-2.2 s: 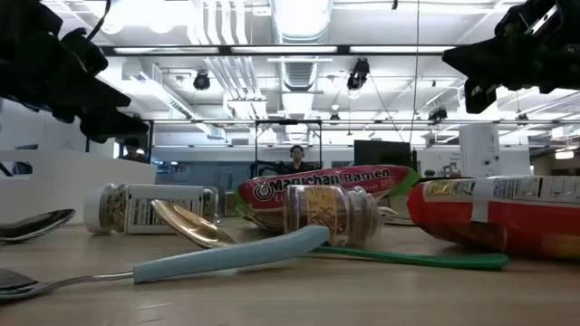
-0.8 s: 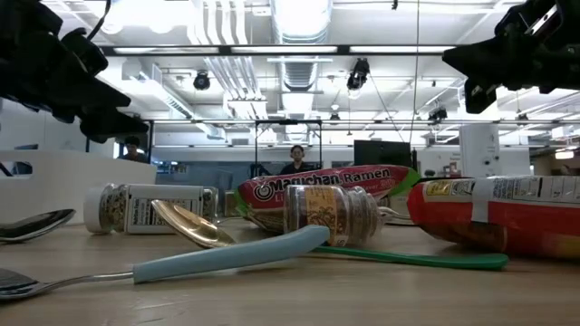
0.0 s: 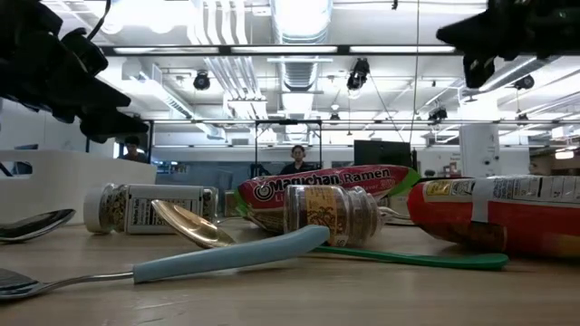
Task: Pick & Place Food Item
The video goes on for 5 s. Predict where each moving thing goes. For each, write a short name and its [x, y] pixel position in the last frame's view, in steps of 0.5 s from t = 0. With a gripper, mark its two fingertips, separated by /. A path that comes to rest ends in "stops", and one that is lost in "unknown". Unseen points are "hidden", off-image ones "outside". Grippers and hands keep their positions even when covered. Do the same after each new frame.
robot's left gripper: [147, 132]/[128, 106] [150, 127]/[129, 114] [153, 114]/[154, 59] [154, 115]/[159, 62] [160, 97]/[162, 40] [175, 74]/[175, 19] [177, 78]/[179, 24] [177, 78]/[179, 25] [177, 78]/[179, 24] [177, 77]/[178, 22] [175, 74]/[174, 15]
robot's right gripper: [434, 41]/[434, 41] [461, 78]/[461, 78] [440, 54]/[440, 54] [437, 50]/[437, 50] [436, 53]/[436, 53] [441, 48]/[441, 49] [436, 71]/[436, 71] [440, 102]/[444, 119] [483, 148]/[489, 153] [521, 190]/[528, 190] [522, 202]/[531, 199]

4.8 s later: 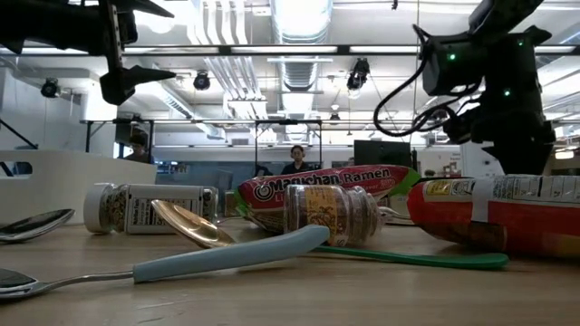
green-labelled food container: hidden hidden hidden hidden hidden hidden hidden hidden [440, 152] [382, 103] [323, 53]
robot's left gripper: [176, 74]/[175, 17] [175, 74]/[174, 15] [175, 74]/[174, 15] [175, 74]/[174, 15] [175, 74]/[174, 15] [175, 74]/[174, 15] [175, 74]/[174, 16] [175, 74]/[174, 15] [185, 59]/[190, 25] [235, 71]/[252, 48] [279, 59]/[300, 44]
robot's right gripper: [524, 202]/[531, 198] [516, 193]/[526, 193] [533, 192]/[543, 193] [528, 191]/[543, 193] [515, 195]/[526, 191] [515, 214]/[518, 202] [515, 224]/[520, 215] [493, 210]/[508, 207] [395, 125]/[420, 143] [337, 68]/[343, 92] [312, 46]/[316, 70]

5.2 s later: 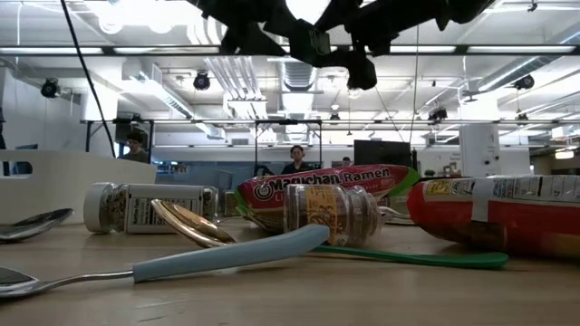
green-labelled food container: [299, 34] [296, 32] [296, 31] [300, 33] [290, 29] [213, 41] [127, 89] hidden hidden hidden hidden
robot's left gripper: [286, 51]/[307, 37] [291, 43]/[314, 22] [297, 43]/[318, 24] [299, 38]/[307, 31] [288, 27]/[295, 19] [208, 41]/[214, 32] [113, 85]/[116, 81] [76, 157]/[80, 157] [81, 170]/[87, 169] [77, 171]/[88, 172] [63, 177]/[79, 179]
robot's right gripper: [308, 39]/[312, 64] [304, 34]/[307, 59] [301, 29]/[305, 55] [302, 27]/[305, 53] [300, 16]/[304, 57] [294, 26]/[306, 70] [291, 28]/[305, 73] [290, 13]/[302, 63] [289, 5]/[300, 57] stops

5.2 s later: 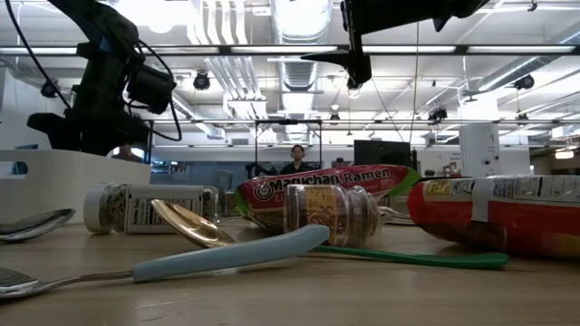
blue and white ramen packet: hidden hidden hidden hidden hidden hidden hidden hidden hidden [312, 167] [315, 145]
robot's left gripper: [61, 178]/[82, 179] [56, 177]/[82, 179] [62, 160]/[91, 161] [112, 132]/[138, 127] [113, 123]/[138, 115] [113, 120]/[137, 110] [113, 120]/[137, 110] [113, 120]/[137, 110] [111, 120]/[135, 111] [113, 120]/[136, 110] [133, 121]/[150, 106]
robot's right gripper: [289, 3]/[300, 56] [289, 2]/[300, 56] [293, 28]/[309, 76] [314, 111]/[333, 122] [291, 170]/[302, 155] [291, 204]/[298, 181] [293, 205]/[300, 184] [299, 197]/[300, 192] [300, 201]/[300, 201] [304, 138]/[305, 138] [309, 107]/[309, 107]

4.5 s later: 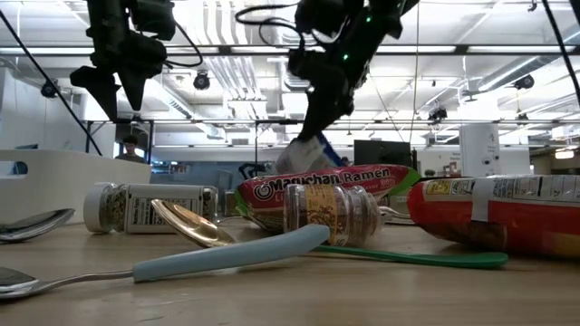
blue and white ramen packet: [312, 167] [315, 145] [319, 106] [311, 78] [298, 50] [287, 25] [272, 14] [258, 4] [247, 16] [222, 56] [172, 130]
robot's left gripper: [113, 120]/[136, 110] [133, 121]/[150, 106] [225, 80]/[224, 56] [249, 75]/[244, 46] [270, 59]/[259, 23] [284, 36]/outside [276, 16]/outside [268, 2]/outside [252, 19]/outside [211, 86]/[219, 77] [163, 145]/[174, 143]
robot's right gripper: [304, 138]/[305, 138] [309, 107]/[309, 107] [316, 61]/[316, 61] [307, 31]/[307, 31] [298, 3]/[298, 3] outside outside outside outside outside outside

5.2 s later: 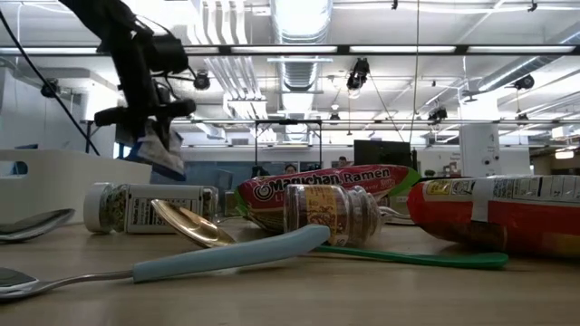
blue and white ramen packet: [155, 155] [147, 163] [142, 170] [142, 172] stops
robot's left gripper: [153, 154]/[164, 152] [147, 164]/[160, 163] [145, 175]/[157, 173] [143, 179]/[155, 177] [143, 181]/[157, 179] [137, 183]/[165, 179] [141, 179]/[174, 172] [152, 149]/[182, 145] [186, 132]/[211, 115] [183, 123]/[207, 102] [189, 103]/[211, 79]
robot's right gripper: outside outside outside outside outside outside outside outside/[338, 1] [336, 9]/[360, 36] [346, 68]/[372, 83] [371, 107]/[395, 112]

